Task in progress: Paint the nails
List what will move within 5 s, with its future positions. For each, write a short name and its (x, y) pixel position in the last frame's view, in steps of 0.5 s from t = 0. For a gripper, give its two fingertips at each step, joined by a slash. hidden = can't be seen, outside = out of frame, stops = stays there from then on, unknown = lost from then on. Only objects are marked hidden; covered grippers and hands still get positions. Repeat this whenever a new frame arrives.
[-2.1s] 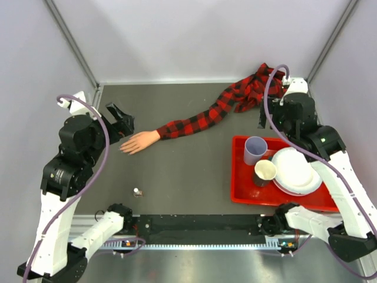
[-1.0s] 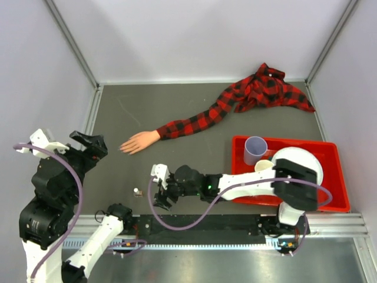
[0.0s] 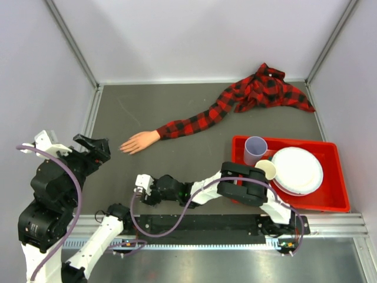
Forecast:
nail polish bottle with white cap: (138, 192) hidden hidden (165, 174) (197, 162) (205, 165) (207, 166) (205, 159) (201, 154) (202, 153) (201, 150)
robot's left gripper: (87, 150)/(107, 137) (88, 150)/(107, 137) (92, 151)/(112, 139) (122, 145)/(136, 142) (173, 148)/(182, 150) (199, 154)/(206, 159) (207, 155)/(210, 158) (201, 148)/(202, 148) (198, 144)/(200, 144) stops
robot's right gripper: (141, 199)/(144, 188) (138, 197)/(140, 189) (142, 197)/(142, 193) (166, 177)/(167, 174) (202, 167)/(203, 165) (205, 172)/(205, 170) (206, 171)/(207, 169) (205, 169)/(209, 162) (200, 165)/(204, 157) (198, 161)/(200, 155) (198, 159)/(199, 157)

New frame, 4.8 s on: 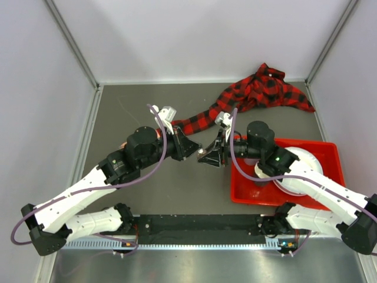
nail polish bottle with white cap: (201, 152) (200, 149) (200, 146) (200, 144) (204, 151) (210, 164) (209, 153) (209, 146) (209, 145) (206, 142) (202, 148)
robot's left gripper: (200, 145)/(201, 145) (192, 143)/(204, 146) (196, 142)/(201, 143) (200, 141)/(202, 141) (206, 150)/(206, 151) (210, 155)/(210, 161) (192, 132)/(198, 140) (200, 131)/(210, 137) (209, 139)/(212, 141) (204, 137)/(206, 138) (191, 134)/(202, 143)
robot's right gripper: (198, 159)/(199, 156) (197, 159)/(198, 156) (197, 152)/(198, 149) (197, 152)/(198, 149) (198, 162)/(198, 159) (205, 178)/(203, 174) (204, 162)/(205, 159) (203, 153)/(205, 150) (204, 152)/(205, 149) (203, 150)/(205, 147) (199, 155)/(199, 151)

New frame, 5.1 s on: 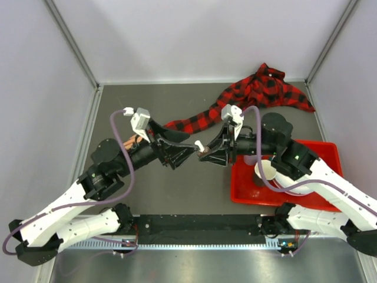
nail polish bottle with white cap: (202, 149) (206, 151) (208, 152) (210, 138) hidden (211, 137) (211, 154) (212, 152) (214, 135) (215, 129) (214, 146)
robot's left gripper: (191, 134)/(200, 146) (210, 142)/(213, 154) (215, 148)/(215, 152) (213, 133)/(215, 136) (210, 118)/(216, 118) (192, 121)/(205, 130) (215, 144)/(218, 158) (217, 148)/(218, 149) (215, 120)/(218, 121) (205, 118)/(222, 121) (203, 128)/(211, 140)
robot's right gripper: (199, 157)/(200, 153) (202, 161)/(201, 157) (204, 163)/(203, 159) (203, 147)/(203, 143) (208, 130)/(211, 128) (208, 143)/(209, 140) (207, 164)/(206, 160) (208, 161)/(208, 157) (209, 131)/(212, 128) (212, 129)/(215, 126) (209, 154)/(210, 150)

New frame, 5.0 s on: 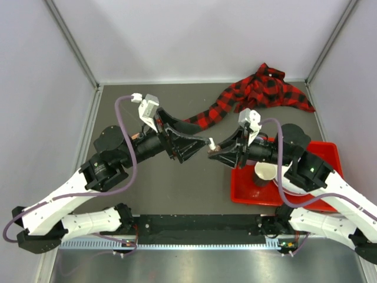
nail polish bottle with white cap: (214, 146) (213, 152) (213, 138) (216, 123) (208, 138) (207, 153) (207, 152) (209, 140) (208, 134) (206, 143) (206, 149)
robot's left gripper: (203, 128)/(211, 140) (219, 149)/(220, 158) (216, 130)/(217, 131) (211, 116)/(217, 116) (189, 118)/(200, 126) (201, 139)/(206, 154) (209, 143)/(210, 147) (207, 122)/(209, 122) (205, 113)/(212, 112) (197, 119)/(204, 126) (204, 137)/(203, 145)
robot's right gripper: (209, 154)/(210, 150) (209, 164)/(208, 160) (208, 144)/(209, 140) (211, 128)/(214, 125) (205, 147)/(206, 143) (204, 162)/(204, 158) (203, 160)/(203, 156) (203, 137)/(206, 134) (209, 128)/(212, 125) (203, 153)/(204, 149) (204, 157)/(204, 154)

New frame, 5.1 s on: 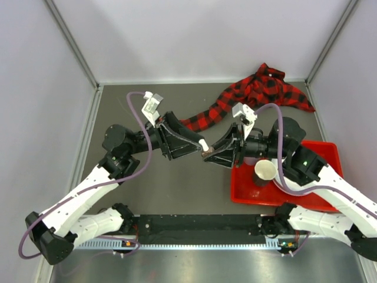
nail polish bottle with white cap: (206, 148) (207, 143) (206, 120) (208, 128) (206, 138) (206, 141) hidden (206, 130) (207, 136) (207, 139) (208, 131)
robot's left gripper: (204, 138)/(203, 146) (208, 135)/(208, 137) (201, 109)/(204, 109) (190, 112)/(202, 112) (209, 132)/(211, 142) (211, 137)/(211, 139) (206, 112)/(209, 112) (200, 114)/(211, 115) (196, 123)/(199, 134) (207, 133)/(206, 141) (210, 133)/(210, 133)
robot's right gripper: (203, 157)/(204, 153) (203, 151)/(203, 147) (202, 123)/(205, 120) (205, 133)/(207, 129) (201, 154)/(202, 150) (202, 151)/(203, 148) (203, 124)/(207, 121) (203, 132)/(206, 129) (204, 145)/(205, 142) (204, 149)/(204, 145) (205, 143)/(205, 140)

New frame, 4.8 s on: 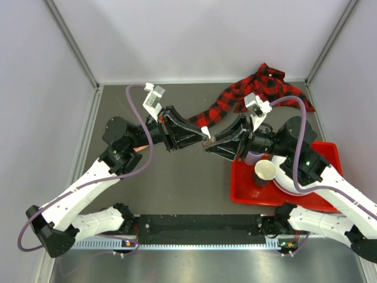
nail polish bottle with white cap: (208, 137) (208, 120) (207, 134) (209, 150) (212, 155) (213, 143) (215, 129) (215, 132) (215, 139) stops
robot's left gripper: (210, 135)/(209, 136) (208, 118)/(209, 118) (198, 117)/(212, 120) (204, 129)/(210, 140) (219, 145)/(218, 158) (219, 134)/(220, 136) (210, 113)/(214, 113) (198, 110)/(214, 118) (197, 124)/(209, 129) (207, 131)/(214, 134) (212, 133)/(214, 135)
robot's right gripper: (204, 147)/(205, 143) (204, 128)/(207, 125) (207, 135)/(210, 132) (205, 159)/(206, 155) (207, 161)/(207, 157) (209, 149)/(210, 145) (208, 128)/(211, 125) (212, 137)/(215, 134) (212, 147)/(214, 143) stops

